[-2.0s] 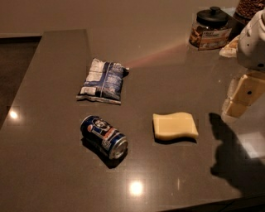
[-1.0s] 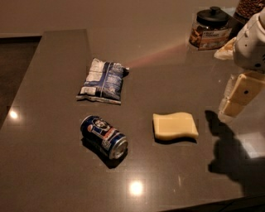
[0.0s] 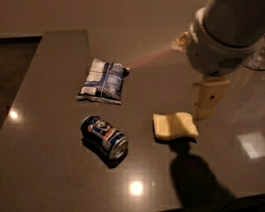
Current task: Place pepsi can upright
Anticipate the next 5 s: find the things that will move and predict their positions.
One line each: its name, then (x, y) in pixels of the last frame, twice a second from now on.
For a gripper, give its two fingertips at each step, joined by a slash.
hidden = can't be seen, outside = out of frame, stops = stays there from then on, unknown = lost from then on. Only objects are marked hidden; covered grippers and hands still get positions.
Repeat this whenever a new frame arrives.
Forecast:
robot gripper: (198, 118)/(173, 47) (195, 119)/(166, 42) (198, 122)/(170, 43) (203, 126)/(180, 46) (200, 129)/(176, 53) (193, 130)/(166, 63) (188, 134)/(161, 70) (185, 140)/(159, 77) (181, 147)/(158, 83) (184, 148)/(163, 83) (187, 149)/(167, 84)

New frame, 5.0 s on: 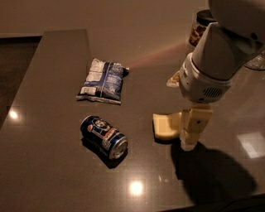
robot gripper: (187, 149)/(167, 84) (187, 149)/(168, 83) (188, 149)/(171, 80) (190, 151)/(174, 78) (191, 153)/(177, 76) (189, 150)/(174, 71) (194, 149)/(182, 69) (198, 151)/(189, 70) (201, 152)/(196, 69) (205, 153)/(203, 68) (209, 154)/(210, 68)

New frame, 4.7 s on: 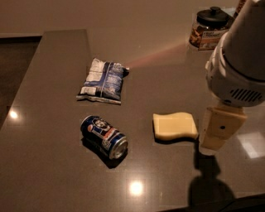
robot gripper: (207, 154)/(206, 68) (210, 154)/(212, 68) (210, 154)/(214, 69) (210, 154)/(214, 69) (210, 154)/(214, 69) (215, 155)/(222, 68) (217, 157)/(226, 71) (216, 157)/(224, 74) (208, 157)/(210, 76) (198, 157)/(195, 82) (186, 161)/(177, 93)

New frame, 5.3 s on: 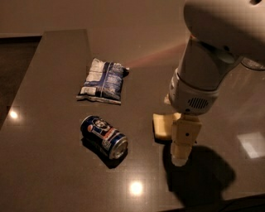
robot gripper: (178, 164)/(165, 101) (194, 162)/(186, 96) (217, 163)/(222, 94) (232, 165)/(245, 95) (250, 167)/(263, 94) (253, 164)/(263, 89) (255, 161)/(263, 84) (258, 161)/(263, 80) stops

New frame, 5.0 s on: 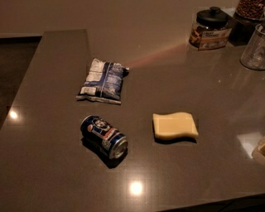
robot gripper: (258, 161)/(263, 80) (258, 161)/(263, 80) (258, 161)/(263, 80) (258, 161)/(263, 80) (258, 161)/(263, 80) (258, 161)/(263, 80) (258, 161)/(263, 80) (239, 167)/(263, 78) (230, 169)/(257, 79) (226, 170)/(250, 82) (228, 171)/(252, 85)

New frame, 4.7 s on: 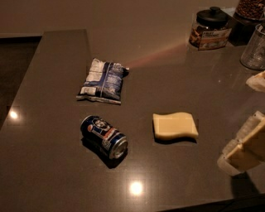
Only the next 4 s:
robot gripper: (224, 170)/(247, 83) (229, 171)/(254, 86) (234, 173)/(261, 90) (242, 176)/(263, 94) (255, 182)/(263, 101) outside outside outside outside

